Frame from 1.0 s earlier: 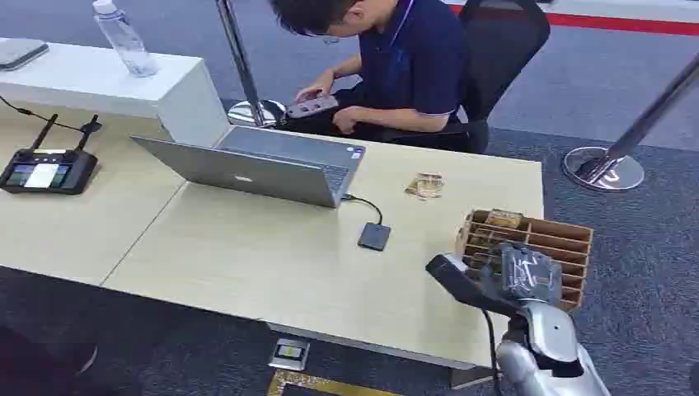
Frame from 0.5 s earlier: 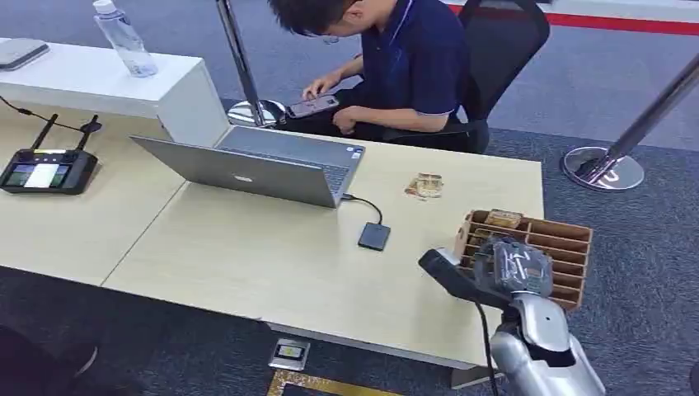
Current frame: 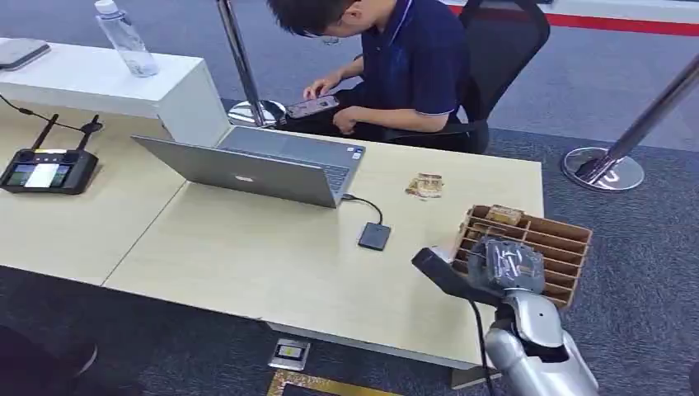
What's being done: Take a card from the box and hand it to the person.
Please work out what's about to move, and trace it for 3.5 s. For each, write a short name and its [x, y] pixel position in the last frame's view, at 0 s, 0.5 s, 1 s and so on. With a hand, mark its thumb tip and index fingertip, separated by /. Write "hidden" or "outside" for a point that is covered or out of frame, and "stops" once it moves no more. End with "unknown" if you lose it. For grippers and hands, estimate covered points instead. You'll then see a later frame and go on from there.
small tan card: hidden hidden hidden [477, 223] hidden [422, 200] hidden hidden
five-fingered robot hand: [473, 260]/[478, 244] [476, 247]/[476, 233] [479, 233]/[473, 222] [465, 219]/[456, 209] [426, 201]/[416, 194] [426, 196]/[419, 189] [417, 198]/[414, 186] [400, 201]/[404, 180]
human hand on the left: [320, 93]/[304, 96] [318, 91]/[304, 94] [317, 89]/[305, 91] [337, 95]/[328, 98] [389, 114]/[383, 120] [397, 120]/[392, 126] stops
human hand on the right: [335, 119]/[344, 130] [335, 119]/[344, 130] [335, 118]/[344, 129] [348, 128]/[359, 140] [378, 154]/[398, 168] [410, 197]/[419, 204] [430, 193]/[441, 201] [453, 196]/[466, 208]

